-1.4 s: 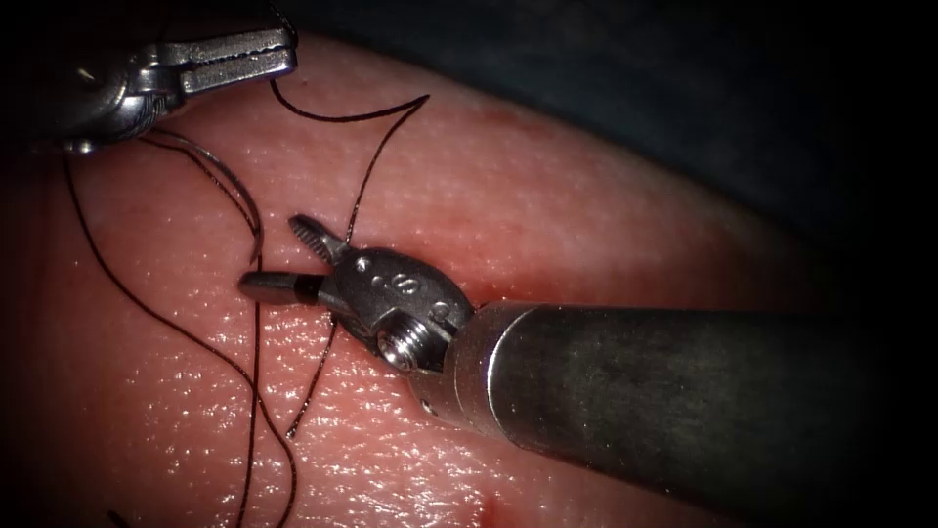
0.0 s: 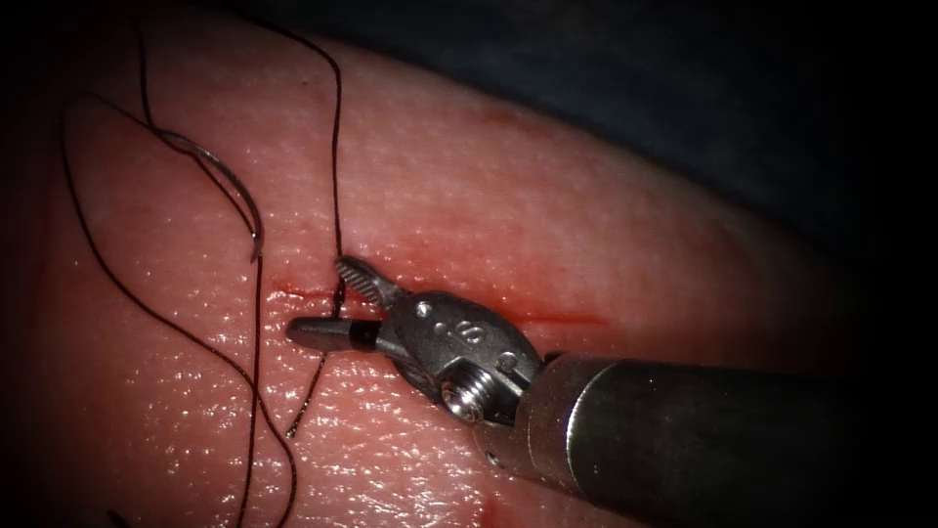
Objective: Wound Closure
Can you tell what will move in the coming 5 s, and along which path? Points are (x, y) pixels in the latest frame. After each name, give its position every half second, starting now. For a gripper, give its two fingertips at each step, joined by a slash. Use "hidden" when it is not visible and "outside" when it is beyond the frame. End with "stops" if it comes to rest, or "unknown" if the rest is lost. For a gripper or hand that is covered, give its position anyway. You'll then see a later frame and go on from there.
black suture thread: (214, 224) (208, 230) (204, 233) (203, 233) (201, 233) (200, 233) (222, 266) (231, 287) (220, 283) (215, 280) (230, 273)
right gripper: (342, 263)/(287, 329) (338, 235)/(285, 298) (327, 216)/(275, 277) (306, 210)/(254, 270) (292, 207)/(239, 267) (281, 202)/(227, 261) (267, 208)/(239, 237) (278, 201)/(241, 243) (313, 208)/(259, 275) (363, 236)/(312, 307) (416, 270)/(365, 342)

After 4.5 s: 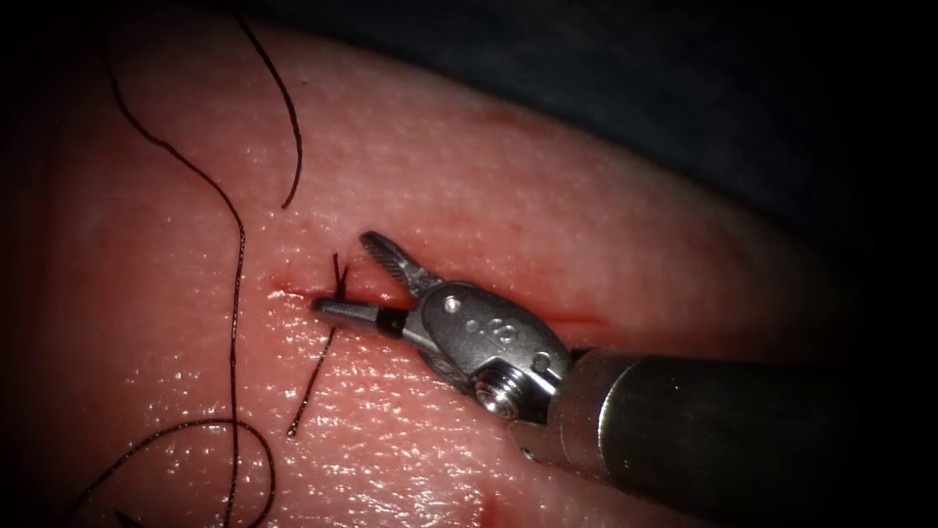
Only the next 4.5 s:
black suture thread: (215, 280) (230, 273) (242, 264) (265, 246) (272, 257) (274, 260) (270, 249) stops
left gripper: outside outside outside outside outside (467, 62)/(465, 79) (449, 66)/(453, 104) (433, 24)/(445, 79) (419, 0)/(431, 35) (407, 0)/(421, 16)
right gripper: (363, 236)/(312, 307) (416, 270)/(365, 342) (431, 285)/(378, 356) (471, 301)/(416, 371) (471, 309)/(416, 379) (469, 315)/(416, 385) (467, 318)/(414, 388) (464, 322)/(410, 391) stops

